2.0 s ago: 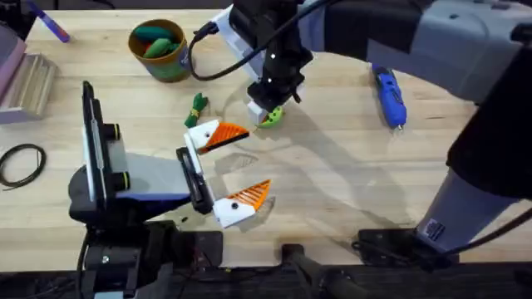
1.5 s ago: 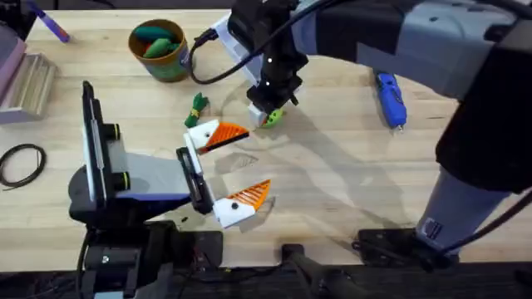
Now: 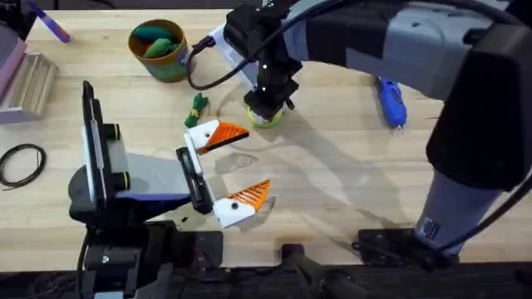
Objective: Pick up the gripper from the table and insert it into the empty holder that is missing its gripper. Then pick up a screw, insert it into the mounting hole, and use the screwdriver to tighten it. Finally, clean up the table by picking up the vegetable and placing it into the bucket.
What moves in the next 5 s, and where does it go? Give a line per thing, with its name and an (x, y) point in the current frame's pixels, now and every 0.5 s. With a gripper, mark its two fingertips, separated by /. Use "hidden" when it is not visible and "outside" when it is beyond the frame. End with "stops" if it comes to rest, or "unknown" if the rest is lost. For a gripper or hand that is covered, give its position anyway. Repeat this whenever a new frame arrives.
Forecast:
right gripper: (266, 121)/(269, 118) (266, 121)/(269, 118) (264, 114)/(266, 112) (261, 87)/(265, 85) (291, 81)/(294, 79) (276, 91)/(279, 89) (249, 106)/(252, 104) (229, 120)/(231, 117) (220, 127)/(223, 125) (215, 125)/(218, 123) (209, 134)/(212, 131)

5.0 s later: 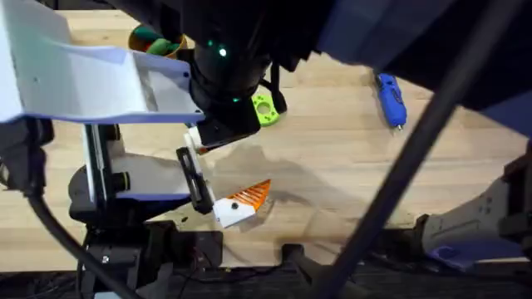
right gripper: (209, 134)/(212, 131) (208, 135)/(211, 133) (208, 135)/(210, 133) (208, 135)/(210, 133) (208, 136)/(210, 133) (208, 136)/(210, 133) (208, 137)/(210, 133) (212, 144)/(210, 130) (217, 153)/(210, 126) (222, 163)/(211, 122) (224, 152)/(221, 111)

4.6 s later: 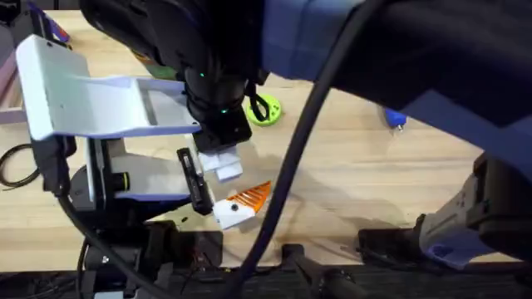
small black screw: hidden hidden (208, 135) (208, 135) (208, 135) (214, 154) (216, 159) stops
left gripper: (249, 134)/(271, 181) (249, 134)/(271, 181) (249, 134)/(271, 181) (249, 134)/(271, 181) (249, 134)/(271, 181) (257, 150)/(262, 162) (259, 154)/(260, 157) stops
right gripper: (223, 164)/(211, 121) (225, 149)/(223, 108) (239, 132)/(245, 96) (303, 112)/(309, 87) (354, 97)/(360, 83) (360, 96)/(366, 83) (367, 94)/(380, 84) (376, 78)/(404, 72) (385, 58)/(430, 56) (370, 69)/(410, 64) (365, 78)/(404, 72)

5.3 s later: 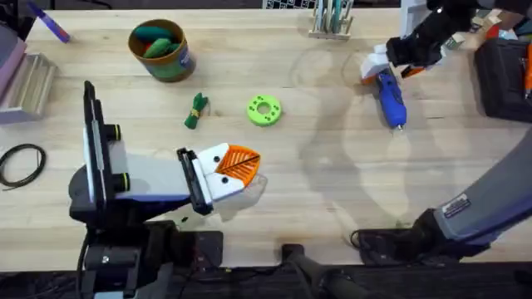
blue electric screwdriver: (389, 94) (389, 94) (389, 94) (388, 94) (387, 94) (389, 93) (422, 30) (361, 9) (275, 6) (218, 23) (198, 45)
right gripper: (362, 83)/(402, 77) (362, 91)/(400, 87) (365, 92)/(399, 88) (369, 92)/(397, 88) (373, 91)/(398, 89) (375, 88)/(401, 89) outside outside outside outside outside

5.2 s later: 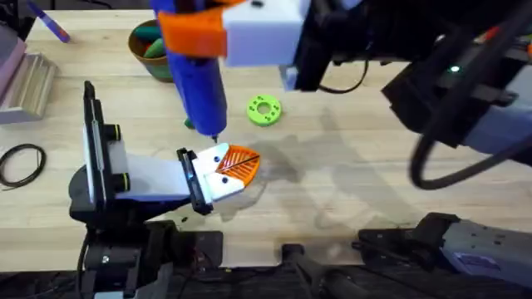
blue electric screwdriver: (190, 58) (161, 62) (166, 80) (168, 85) (166, 79) (167, 81) (169, 82) (170, 84) (170, 83) (167, 77) (168, 78)
right gripper: (159, 17)/(170, 2) (142, 76)/(160, 32) (161, 105)/(173, 56) (162, 109)/(172, 63) (161, 106)/(171, 58) (163, 108)/(172, 59) (165, 109)/(173, 60) (167, 109)/(174, 61) (167, 109)/(174, 59) stops

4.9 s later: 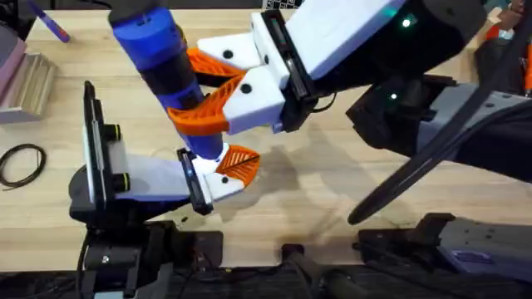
small black screw: hidden hidden hidden hidden hidden hidden (216, 159) (216, 159) (216, 159) (212, 153) (200, 139)
blue electric screwdriver: (168, 76) (170, 83) (172, 88) (174, 90) (178, 83) (183, 62) (199, 49) (260, 65) (321, 82) (357, 91) (357, 91)
left gripper: (259, 154)/(260, 157) (259, 154)/(260, 157) (259, 154)/(260, 157) (259, 154)/(260, 157) (259, 154)/(260, 157) (259, 154)/(260, 157) (259, 154)/(260, 157) (259, 154)/(260, 157) (259, 154)/(260, 156) (255, 147)/(260, 155) (245, 132)/(261, 153)
right gripper: (167, 110)/(175, 55) (168, 111)/(175, 60) (169, 113)/(176, 64) (171, 114)/(178, 66) (171, 102)/(179, 57) (167, 67)/(178, 32) (177, 44)/(190, 17) (239, 66)/(251, 43) (302, 88)/(312, 68) (340, 94)/(349, 77) (341, 74)/(351, 58)

